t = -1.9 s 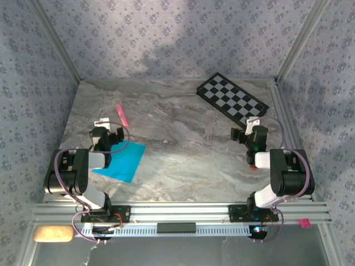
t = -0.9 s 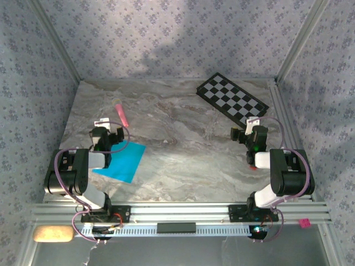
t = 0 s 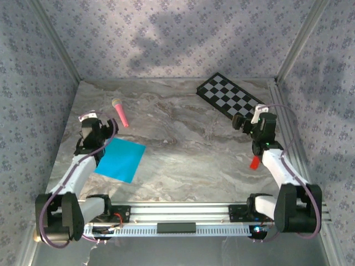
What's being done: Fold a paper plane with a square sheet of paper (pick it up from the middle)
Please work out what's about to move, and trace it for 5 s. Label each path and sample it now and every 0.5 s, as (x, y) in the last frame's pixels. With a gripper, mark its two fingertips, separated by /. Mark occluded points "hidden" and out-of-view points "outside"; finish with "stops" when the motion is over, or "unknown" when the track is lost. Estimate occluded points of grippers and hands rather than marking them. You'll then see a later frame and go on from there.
blue square paper sheet: (120, 159) (120, 159) (121, 159) (133, 153) (145, 147) (161, 162) (165, 172) (165, 173) (166, 167) (170, 161) (171, 161)
robot's left gripper: (92, 129)/(111, 122) (116, 150)/(130, 141) (122, 159)/(136, 149) (141, 162)/(155, 151) (146, 147)/(160, 136) (162, 162)/(176, 151) (159, 165)/(175, 154) (158, 157)/(169, 158) (165, 164)/(175, 166) (167, 154)/(178, 155) (168, 156)/(180, 157)
robot's right gripper: (237, 117)/(256, 119) (214, 132)/(229, 137) (206, 138)/(222, 144) (209, 141)/(224, 150) (215, 142)/(230, 152) (219, 144)/(233, 154) (215, 147)/(230, 156) stops

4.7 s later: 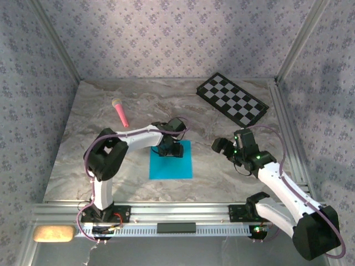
blue square paper sheet: (171, 160) (171, 162) (171, 162) (171, 162) (171, 162) (171, 162) (171, 162) (172, 162) (172, 161) (173, 161) (180, 157)
robot's left gripper: (168, 156)/(179, 156) (165, 154)/(178, 155) (161, 158)/(176, 158) (163, 159)/(179, 159) (161, 161)/(178, 161) (162, 160)/(179, 160) (162, 159)/(179, 159) (162, 161)/(178, 161) (163, 161)/(178, 161) (166, 161)/(176, 160) (173, 153)/(180, 152)
robot's right gripper: (215, 145)/(229, 154) (214, 146)/(228, 154) (206, 147)/(222, 154) (204, 149)/(221, 155) (204, 149)/(221, 155) (205, 150)/(222, 156) (205, 151)/(223, 156) (206, 151)/(224, 157) (208, 151)/(225, 157) (210, 149)/(228, 156) (215, 146)/(232, 154)

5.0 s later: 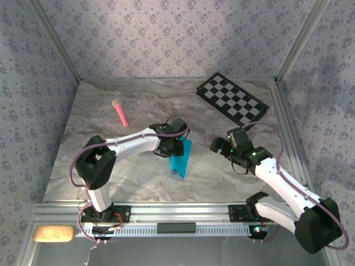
blue square paper sheet: (180, 157) (188, 147) (188, 154) (187, 156) (183, 156) (181, 157) stops
robot's left gripper: (173, 153)/(179, 153) (182, 146)/(187, 144) (181, 154)/(187, 152) (176, 157)/(184, 154) (172, 157)/(181, 154) (168, 157)/(176, 155) (168, 156)/(176, 154) (166, 155)/(177, 152) (168, 154)/(178, 151) (169, 156)/(177, 153) (169, 157)/(176, 155)
robot's right gripper: (214, 146)/(232, 154) (218, 144)/(231, 152) (212, 144)/(224, 152) (206, 149)/(218, 155) (203, 151)/(215, 157) (197, 152)/(207, 157) (190, 156)/(193, 157) (186, 156)/(188, 157) (185, 156)/(186, 156) (185, 157)/(187, 157) (189, 150)/(192, 151)

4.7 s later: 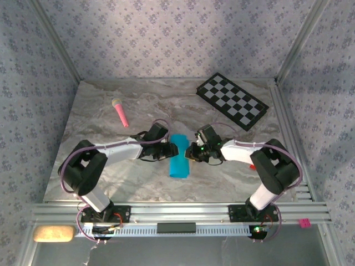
robot's right gripper: (186, 156)/(188, 157) (193, 151)/(196, 152) (195, 153)/(197, 154) stops

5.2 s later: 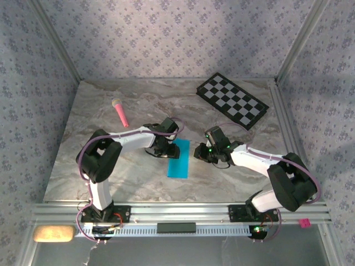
robot's right gripper: (195, 155)/(198, 156) (192, 153)/(194, 154) (192, 154)/(194, 154) (193, 153)/(195, 154) (189, 155)/(189, 155) (188, 155)/(188, 155) (201, 152)/(201, 152) (196, 154)/(196, 154) (193, 155)/(193, 155) (184, 155)/(184, 155) (182, 157)/(182, 157)

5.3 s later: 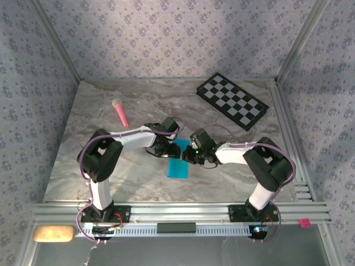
blue square paper sheet: (179, 158) (185, 157) stops
robot's left gripper: (168, 157)/(177, 157) (168, 147)/(178, 147) (181, 145)/(182, 144) (183, 150)/(184, 150) (178, 157)/(178, 156) (178, 154)/(179, 154) (179, 162)/(179, 162) (178, 161)/(178, 161) (180, 167)/(180, 166) (179, 166)/(179, 166) (180, 170)/(180, 170)
robot's right gripper: (183, 158)/(183, 158) (189, 156)/(189, 156) stops

